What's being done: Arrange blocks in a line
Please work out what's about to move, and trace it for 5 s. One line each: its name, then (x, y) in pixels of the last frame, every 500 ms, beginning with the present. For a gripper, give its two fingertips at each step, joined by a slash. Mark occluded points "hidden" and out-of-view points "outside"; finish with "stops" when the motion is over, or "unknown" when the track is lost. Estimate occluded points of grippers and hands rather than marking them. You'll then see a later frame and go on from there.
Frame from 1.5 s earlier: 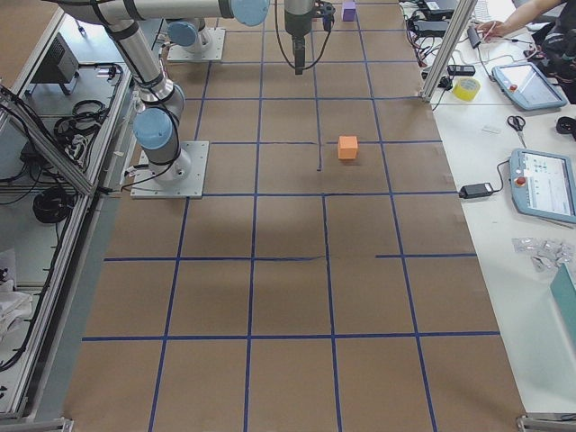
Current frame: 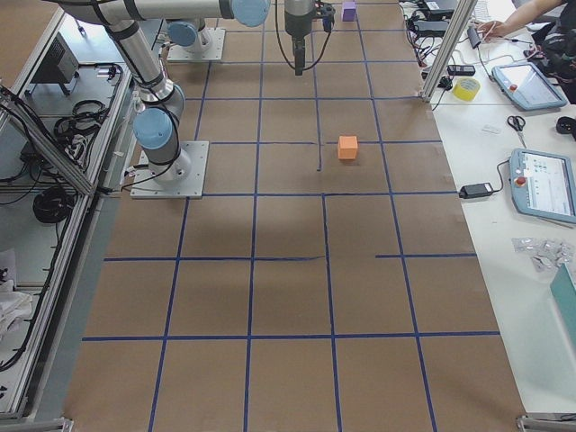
orange block: (347, 148) (347, 148) (347, 148) (347, 148) (347, 148) (347, 148) (347, 148) (347, 148) (347, 148) (348, 146) (352, 124)
left gripper: (299, 74)/(299, 67) (300, 74)/(300, 67) (301, 75)/(301, 68) (302, 76)/(302, 68) (324, 94)/(324, 85) (345, 112)/(344, 102) (352, 129)/(350, 118) (358, 146)/(357, 134) (355, 153)/(354, 141) (354, 152)/(353, 142) (357, 129)/(356, 120)

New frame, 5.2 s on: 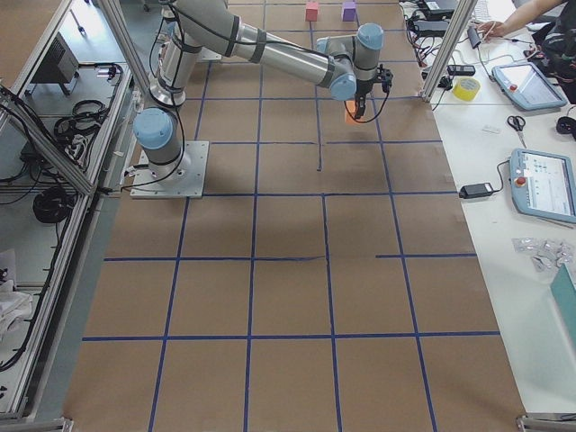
orange block: (354, 112) (349, 100) (344, 89) stops
left gripper: (359, 116)/(358, 108) (354, 104)/(353, 96) (349, 92)/(348, 85) (348, 89)/(347, 81) (348, 87)/(347, 79) (345, 80)/(344, 73) (341, 72)/(340, 65) (328, 75)/(327, 68) (319, 76)/(318, 68) (314, 72)/(313, 65) (310, 69)/(309, 62)
right gripper: outside outside outside outside outside outside outside (351, 42)/(350, 36) (351, 53)/(350, 46) (350, 70)/(349, 63) (349, 85)/(348, 77)

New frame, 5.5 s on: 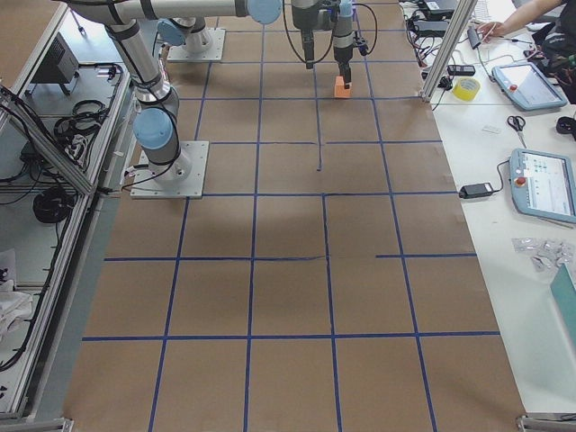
orange block: (343, 86) (345, 80) (348, 72) hidden hidden hidden (329, 12) stops
right gripper: (347, 88)/(346, 81) (347, 83)/(347, 76) (347, 65)/(347, 58) (340, 41)/(339, 36) (333, 18)/(332, 13) (330, 10)/(329, 5) (330, 12)/(329, 7) outside outside outside outside

